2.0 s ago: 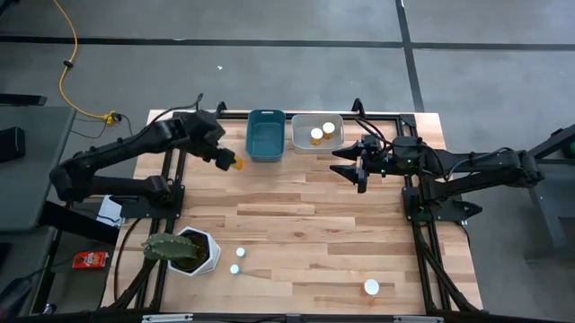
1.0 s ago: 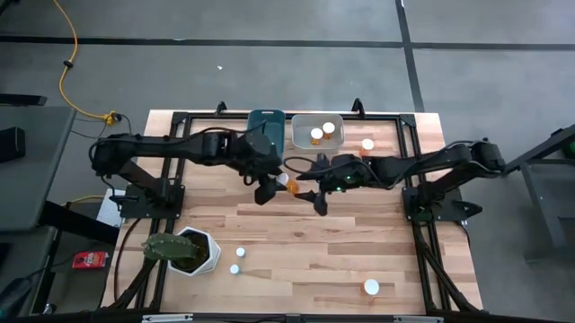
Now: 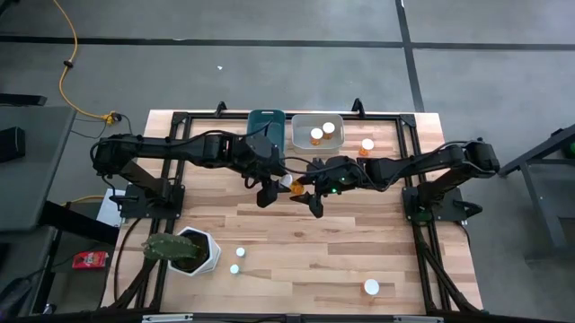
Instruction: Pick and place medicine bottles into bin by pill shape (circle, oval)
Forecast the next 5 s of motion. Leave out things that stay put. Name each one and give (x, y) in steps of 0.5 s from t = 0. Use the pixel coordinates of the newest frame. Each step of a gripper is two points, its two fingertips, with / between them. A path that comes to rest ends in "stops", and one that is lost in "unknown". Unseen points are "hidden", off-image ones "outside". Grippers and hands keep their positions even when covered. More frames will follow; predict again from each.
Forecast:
orange pill bottle with white cap: (292, 184) (292, 185) (292, 185) (294, 183) (295, 165) (296, 156) (294, 161) stops
robot's left gripper: (289, 178)/(290, 189) (289, 178)/(290, 189) (289, 178)/(290, 192) (285, 173)/(285, 188) (279, 155)/(279, 169) (294, 155)/(293, 170) (302, 155)/(303, 171) stops
robot's right gripper: (290, 199)/(292, 186) (291, 197)/(292, 188) (291, 198)/(292, 188) (292, 194)/(293, 184) (292, 173)/(293, 162) (290, 170)/(290, 159) (290, 178)/(290, 167) stops

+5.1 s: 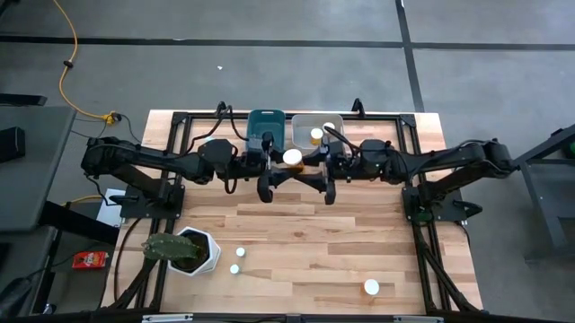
orange pill bottle with white cap: (293, 161) (295, 164) (298, 171) (302, 177) (305, 181) (306, 179) (317, 163) (330, 135) (329, 136) hidden hidden
robot's left gripper: (302, 157)/(303, 169) (302, 161)/(303, 173) (307, 178)/(309, 189) (311, 178)/(312, 190) (311, 178)/(313, 189) (311, 177)/(313, 190) (290, 174)/(290, 189) (254, 124)/(259, 141) stops
robot's right gripper: (293, 176)/(293, 163) (313, 169)/(312, 151) (308, 187)/(309, 170) (307, 189)/(308, 172) (305, 187)/(306, 173) (305, 186)/(306, 174) (321, 172)/(323, 161) (326, 129)/(332, 119) (323, 134)/(330, 127) (322, 135)/(331, 130) (321, 139)/(331, 135)

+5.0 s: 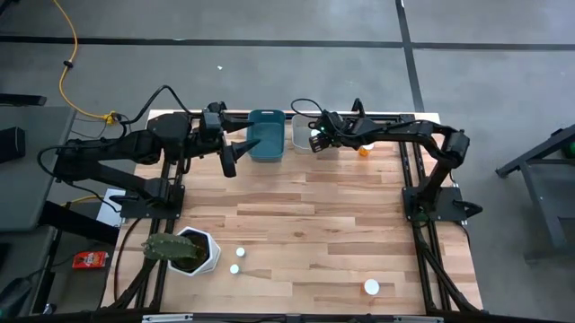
robot's right gripper: (321, 139)/(331, 135) (321, 140)/(334, 136) (320, 134)/(334, 126) (327, 159)/(332, 145) (335, 163)/(338, 146) (335, 160)/(339, 145) (363, 136)/(379, 129) (363, 140)/(377, 136) (360, 148)/(374, 143) (360, 149)/(371, 145) (366, 140)/(374, 136)

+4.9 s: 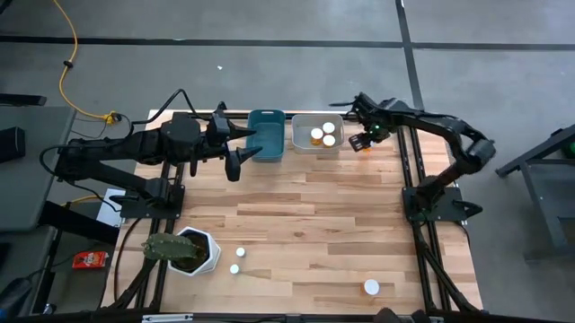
orange pill bottle with white cap: (367, 143) (353, 131) (323, 170) (319, 149) (312, 125) (307, 129) (305, 137) stops
robot's left gripper: (257, 132)/(262, 147) (257, 132)/(262, 147) (257, 132)/(262, 147) (259, 136)/(263, 151) (270, 150)/(270, 164) (267, 160)/(265, 175) (267, 162)/(265, 176) (267, 163)/(265, 177) (267, 163)/(266, 177) (265, 153)/(267, 168) (265, 151)/(267, 167)
robot's right gripper: (364, 145)/(373, 141) (354, 134)/(360, 129) (329, 173)/(328, 162) (324, 160)/(326, 150) (312, 123)/(318, 114) (303, 131)/(309, 123) (304, 140)/(310, 133) (303, 141)/(310, 131) (305, 135)/(311, 122) (319, 164)/(322, 150) (328, 172)/(329, 155)

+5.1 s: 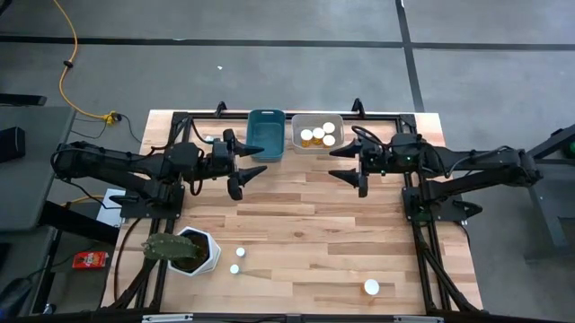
orange pill bottle with white cap: (370, 287) (370, 287) (370, 287) hidden hidden hidden (354, 239) (313, 197) (292, 165) (305, 133) (316, 111)
robot's right gripper: (328, 172)/(329, 155) (332, 197)/(333, 180) (361, 260)/(372, 246) (364, 285)/(379, 275) (363, 291)/(378, 282) (365, 290)/(376, 283) (359, 243)/(366, 234) (310, 189)/(312, 177) (297, 179)/(297, 167) (305, 138)/(309, 126) (316, 115)/(322, 107)

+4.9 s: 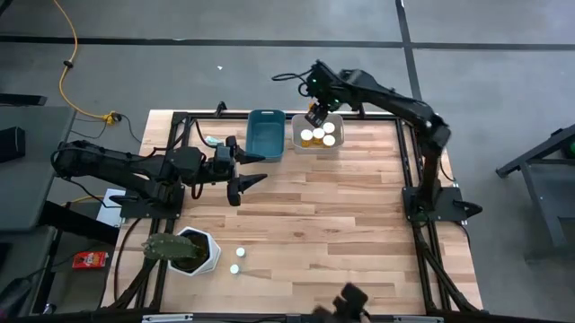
orange pill bottle with white cap: (315, 108) (318, 123) stops
robot's left gripper: (266, 159)/(267, 175) (266, 159)/(267, 175) (266, 160)/(267, 175) (266, 160)/(267, 176) (266, 163)/(267, 178) (266, 162)/(267, 177) (265, 161)/(267, 177) (265, 161)/(267, 177) (236, 127)/(248, 135) (213, 148)/(223, 155) (216, 134)/(222, 146)
robot's right gripper: (316, 113)/(323, 105) (315, 125)/(322, 118) (319, 126)/(326, 120) (316, 126)/(327, 119) (304, 129)/(313, 118) (311, 163)/(314, 149) (321, 179)/(321, 160) stops

